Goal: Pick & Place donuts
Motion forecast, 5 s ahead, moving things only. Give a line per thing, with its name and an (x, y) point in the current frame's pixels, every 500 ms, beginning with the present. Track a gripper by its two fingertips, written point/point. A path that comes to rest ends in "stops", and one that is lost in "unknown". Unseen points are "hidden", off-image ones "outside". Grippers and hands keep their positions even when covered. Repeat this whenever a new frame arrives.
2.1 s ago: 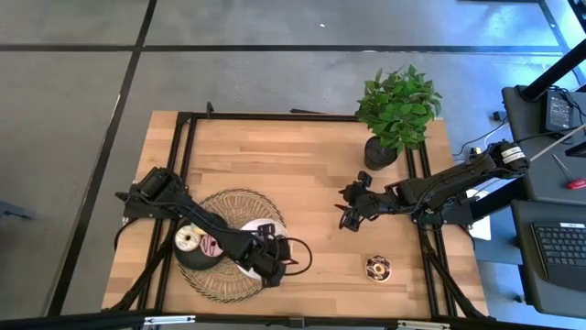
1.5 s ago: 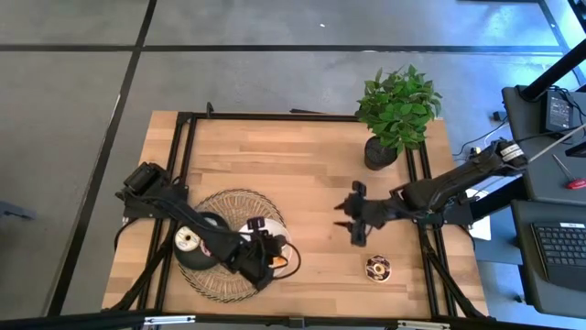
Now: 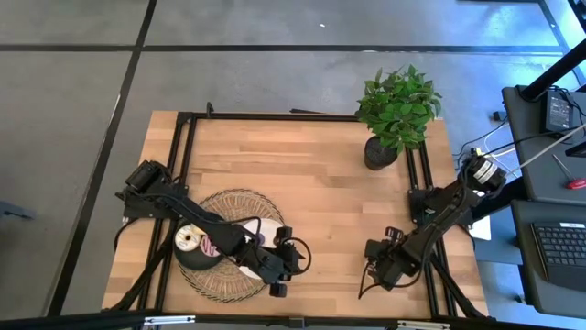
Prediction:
chocolate-drizzled donut: (378, 268) (347, 248) (327, 231) (323, 228) (322, 229) (318, 231) (302, 238) (234, 243) (194, 251) stops
robot's left gripper: (305, 259)/(305, 269) (308, 251)/(308, 261) (313, 227)/(317, 240) (313, 217)/(319, 230) (310, 216)/(316, 228) (312, 222)/(315, 227) (300, 232)/(301, 236) (238, 251)/(240, 254) (204, 258)/(205, 262) (196, 260)/(197, 264) (197, 256)/(198, 260)
robot's right gripper: (379, 262)/(381, 253) (351, 239)/(351, 237) (326, 223)/(326, 222) (321, 223)/(322, 222) (322, 226)/(322, 225) (322, 229)/(322, 227) (328, 234)/(328, 218) (329, 233)/(332, 214) (324, 231)/(328, 213) stops

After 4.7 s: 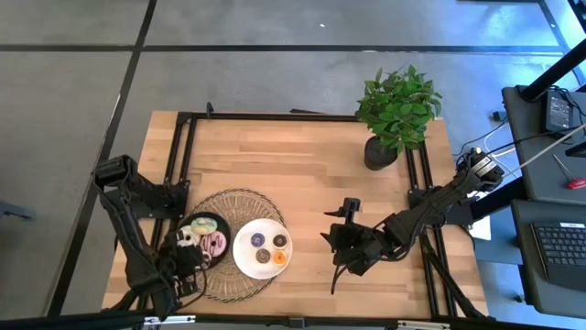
robot's left gripper: (196, 256)/(197, 260) (197, 256)/(198, 260) (196, 254)/(196, 258) (198, 254)/(198, 258) (198, 253)/(199, 258) (197, 251)/(199, 260) (196, 244)/(198, 253) (191, 247)/(195, 258) (195, 237)/(200, 251) (213, 227)/(221, 239) (268, 218)/(272, 233)

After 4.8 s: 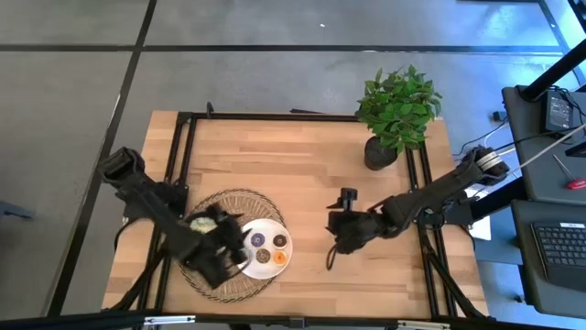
robot's left gripper: (243, 215)/(250, 229) (284, 200)/(286, 215) (265, 169)/(267, 183) (243, 159)/(246, 171) (227, 153)/(230, 164) (218, 149)/(222, 160) (223, 149)/(228, 159) stops
robot's right gripper: (325, 227)/(327, 209) (347, 219)/(349, 201) (363, 207)/(364, 190) (373, 199)/(373, 182) (378, 196)/(378, 180) (378, 196)/(378, 180) (378, 196)/(378, 179) (378, 196)/(378, 179) (379, 191)/(380, 174) (373, 194)/(374, 177) (370, 179)/(376, 164)

